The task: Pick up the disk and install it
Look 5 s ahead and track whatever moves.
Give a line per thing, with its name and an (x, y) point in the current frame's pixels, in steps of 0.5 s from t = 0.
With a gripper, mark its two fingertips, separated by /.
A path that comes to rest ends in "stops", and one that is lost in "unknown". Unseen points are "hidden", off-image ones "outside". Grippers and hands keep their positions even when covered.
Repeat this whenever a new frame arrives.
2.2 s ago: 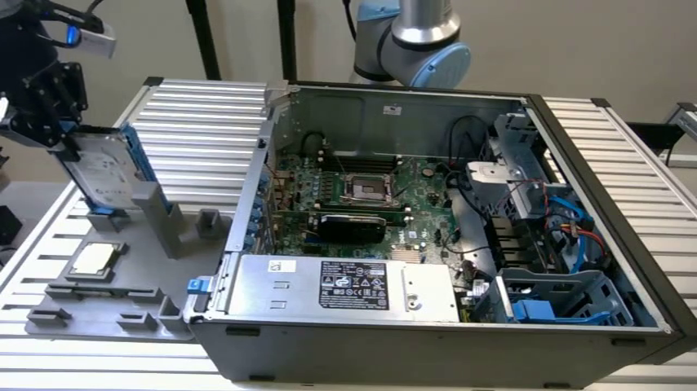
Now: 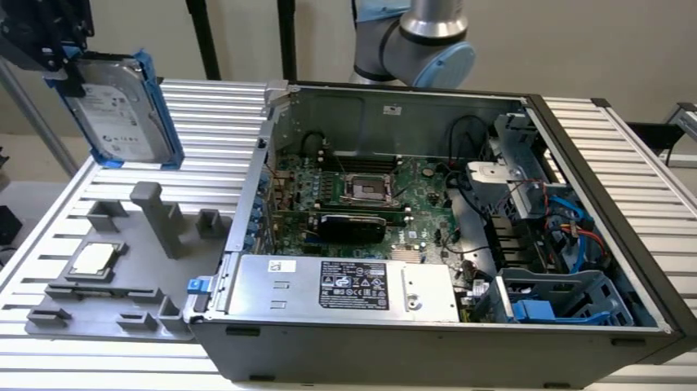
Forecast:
hard disk in blue caddy: (119, 111) (131, 94) (143, 77) (158, 65) (175, 57) (192, 48) (212, 43) (231, 45) (247, 49) (260, 56) (280, 65)
gripper: (92, 81)/(82, 92) (103, 64)/(94, 74) (116, 46)/(106, 57) (129, 29)/(120, 39) (144, 14)/(135, 24) (163, 4)/(154, 14) outside/(176, 9) (206, 2)/(199, 12) (221, 8)/(214, 19) (233, 14)/(228, 26) (254, 23)/(249, 35)

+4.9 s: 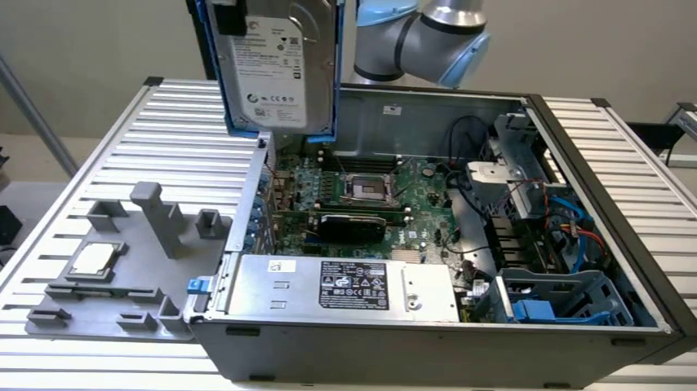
hard disk in blue caddy: (274, 64) (301, 70) (328, 75) (356, 82) (384, 89) (411, 96) (438, 103) (464, 112) (490, 123) (515, 134) (537, 148)
gripper: (249, 21)/(244, 33) (275, 29)/(271, 42) (301, 37)/(298, 50) (327, 45)/(326, 58) (353, 53)/(353, 67) (380, 61)/(382, 75) (407, 70)/(410, 85) (434, 80)/(438, 95) (460, 90)/(466, 106) (487, 103)/(494, 119) (513, 116)/(521, 133)

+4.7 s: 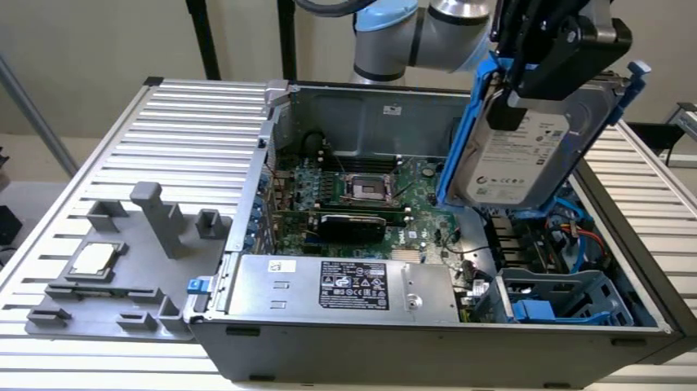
hard disk in blue caddy: (525, 138) (545, 155) (564, 173) (584, 190) (594, 200) (602, 208) (609, 217) stops
gripper: (498, 108)/(505, 125) (523, 121)/(531, 139) (545, 136)/(555, 155) (567, 152)/(579, 173) (587, 163)/(600, 185) (603, 176)/(617, 197) stops

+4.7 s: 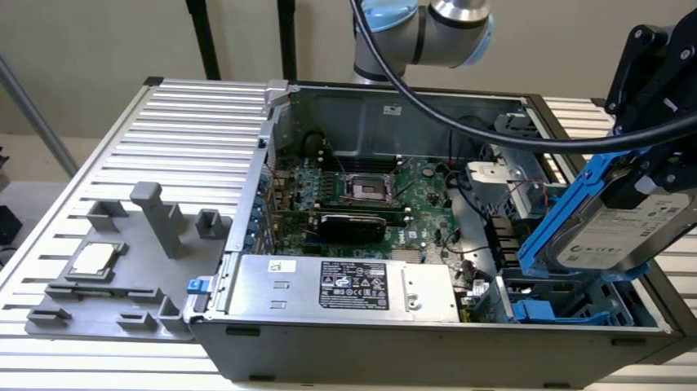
hard disk in blue caddy: (611, 218) (608, 222) (605, 226) (602, 230) (598, 234) (596, 238) (594, 241) (592, 243) (590, 245) (588, 248) (585, 252)
gripper: (604, 177)/(618, 199) (604, 178)/(618, 200) (599, 187)/(612, 209) (593, 192)/(606, 214) (590, 196)/(602, 218) (587, 200)/(600, 222) (586, 203)/(598, 225) (586, 206)/(598, 228) (584, 208)/(597, 230) (583, 210)/(595, 232) (580, 213)/(592, 235)

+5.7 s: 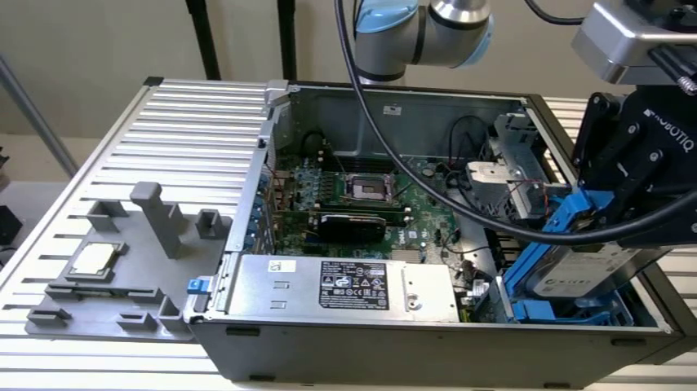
hard disk in blue caddy: (579, 258) (575, 263) (571, 268) (567, 272) (563, 278) (555, 287) (547, 296) (540, 306) stops
gripper: (573, 220)/(585, 242) (568, 226)/(579, 248) (563, 231)/(574, 253) (558, 236)/(569, 258) (555, 239)/(565, 261) (551, 238)/(565, 267) (555, 239)/(569, 268) (565, 238)/(580, 267) stops

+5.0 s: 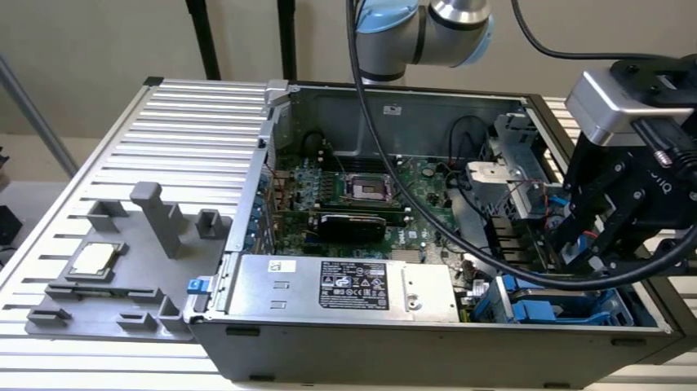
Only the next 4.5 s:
gripper: (566, 237)/(581, 266) (580, 238)/(596, 267) (589, 239)/(605, 267) (587, 237)/(602, 265) (580, 239)/(595, 265) (573, 233)/(594, 270) (563, 225)/(591, 276) (557, 220)/(588, 277) (565, 217)/(597, 276) (576, 225)/(608, 281)

